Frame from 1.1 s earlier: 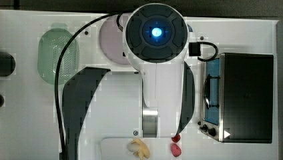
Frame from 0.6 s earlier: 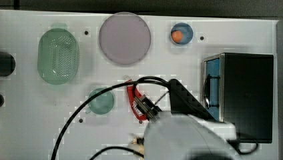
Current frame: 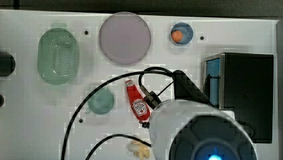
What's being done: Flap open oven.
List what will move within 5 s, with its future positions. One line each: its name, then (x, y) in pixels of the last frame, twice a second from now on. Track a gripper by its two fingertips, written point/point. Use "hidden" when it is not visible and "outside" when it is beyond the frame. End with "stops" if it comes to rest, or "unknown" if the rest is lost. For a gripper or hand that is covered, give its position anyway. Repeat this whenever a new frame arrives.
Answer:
blue oven door with black handle: (212, 91) (212, 91) (212, 91) (212, 91) (212, 91) (212, 91) (212, 91) (212, 91) (204, 90) (194, 90) (188, 90)
gripper: (167, 118)/(160, 109) (172, 116)/(165, 109) (194, 101)/(185, 97) (210, 103)/(202, 101) (224, 102)/(216, 100) (222, 99)/(215, 97) (219, 98)/(212, 97) (217, 96)/(209, 95) (208, 93)/(201, 93) (185, 90)/(179, 90) (174, 93)/(169, 94)

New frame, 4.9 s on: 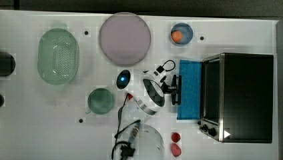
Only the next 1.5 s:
gripper: (176, 92)/(171, 92) (172, 94)/(167, 95) (172, 92)/(167, 92) (162, 75)/(157, 73)

